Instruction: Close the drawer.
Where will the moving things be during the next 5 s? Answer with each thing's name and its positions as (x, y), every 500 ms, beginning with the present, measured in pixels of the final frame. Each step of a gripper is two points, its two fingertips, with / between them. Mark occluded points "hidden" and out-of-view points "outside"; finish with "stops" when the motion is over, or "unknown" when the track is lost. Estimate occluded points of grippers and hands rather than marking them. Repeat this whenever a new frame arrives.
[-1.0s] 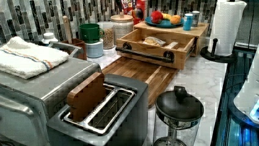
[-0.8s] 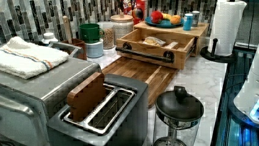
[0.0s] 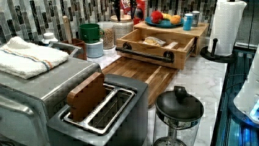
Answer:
wooden drawer with black handle: (156, 47) (156, 47) (156, 47) (156, 47) (156, 47) (158, 45) (161, 43) (164, 40) (168, 36) stops
black robot gripper: (119, 21)/(132, 19) (119, 40)/(135, 35) (117, 59)/(125, 52) (125, 58)/(130, 54) (133, 57)/(135, 55) (138, 55)/(139, 54) (142, 57)/(144, 56) (148, 53)/(150, 53) (153, 48)/(155, 48) stops

